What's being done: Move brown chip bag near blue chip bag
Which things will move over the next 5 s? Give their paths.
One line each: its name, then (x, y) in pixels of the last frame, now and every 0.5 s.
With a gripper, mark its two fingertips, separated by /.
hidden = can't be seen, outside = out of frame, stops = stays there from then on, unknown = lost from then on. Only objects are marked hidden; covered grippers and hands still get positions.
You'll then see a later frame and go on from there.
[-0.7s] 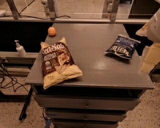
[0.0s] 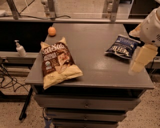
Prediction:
brown chip bag: (59, 64) (59, 64) (59, 64) (59, 64) (59, 64) (58, 62) (62, 57) (70, 55) (81, 58) (92, 66) (108, 69)
robot gripper: (131, 73)/(130, 34) (105, 73)/(111, 37) (85, 74)/(96, 42) (71, 78)/(86, 48) (64, 81)/(80, 55) (63, 78)/(72, 63) (68, 71)/(72, 63) (78, 66)/(80, 62) (93, 65)/(95, 62) (107, 74)/(109, 70) outside

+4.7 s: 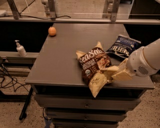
brown chip bag: (96, 69) (113, 70) (130, 70) (139, 69) (133, 64) (126, 59) (126, 57) (130, 56) (131, 56) (132, 57) (134, 59)
blue chip bag: (124, 47) (123, 46) (123, 46) (123, 45) (121, 42) (119, 38) (118, 37) stops
robot gripper: (112, 77)/(114, 72) outside outside outside outside (141, 64)/(142, 59) (143, 62)/(144, 58) (147, 60)/(148, 56) (149, 60)/(149, 56) (149, 62)/(150, 57) (148, 66)/(150, 56)

